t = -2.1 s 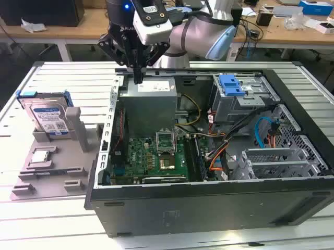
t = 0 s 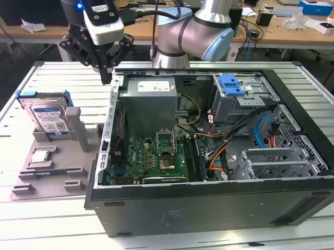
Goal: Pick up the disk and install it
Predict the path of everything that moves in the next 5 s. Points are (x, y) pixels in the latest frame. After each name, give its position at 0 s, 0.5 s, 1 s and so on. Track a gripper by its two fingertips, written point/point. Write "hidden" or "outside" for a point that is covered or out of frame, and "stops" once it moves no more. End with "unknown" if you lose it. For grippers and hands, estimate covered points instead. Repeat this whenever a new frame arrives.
black two-finger gripper: (104, 84)/(109, 83) (98, 84)/(102, 83) (93, 84)/(97, 83) (88, 84)/(92, 84) (83, 84)/(88, 84) (80, 84)/(84, 84) (77, 84)/(82, 84) (74, 84)/(78, 84) (71, 84)/(75, 84) (67, 84)/(71, 84) (63, 84)/(67, 84)

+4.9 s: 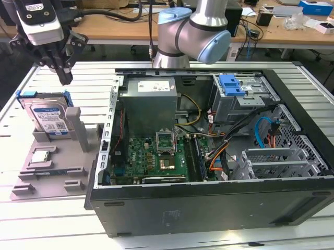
black two-finger gripper: (64, 84)/(68, 84) (60, 85)/(64, 84) (55, 85)/(60, 84) (51, 85)/(56, 84) (48, 85)/(52, 84) (44, 85)/(48, 84) (38, 85)/(42, 84) (27, 86)/(31, 84) (16, 86)/(21, 85) (10, 86)/(14, 85) (9, 86)/(13, 85)

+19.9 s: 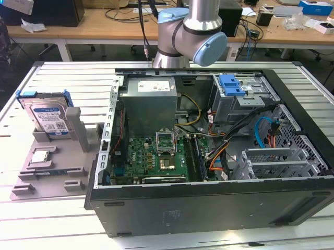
black two-finger gripper: (6, 91)/(15, 79) (6, 91)/(15, 79) (7, 90)/(16, 78) (9, 87)/(18, 75) (10, 87)/(19, 75) (11, 87)/(20, 75) (11, 87)/(20, 75) (12, 87)/(21, 75) (14, 89)/(22, 77) (15, 91)/(24, 78) (17, 93)/(26, 81)

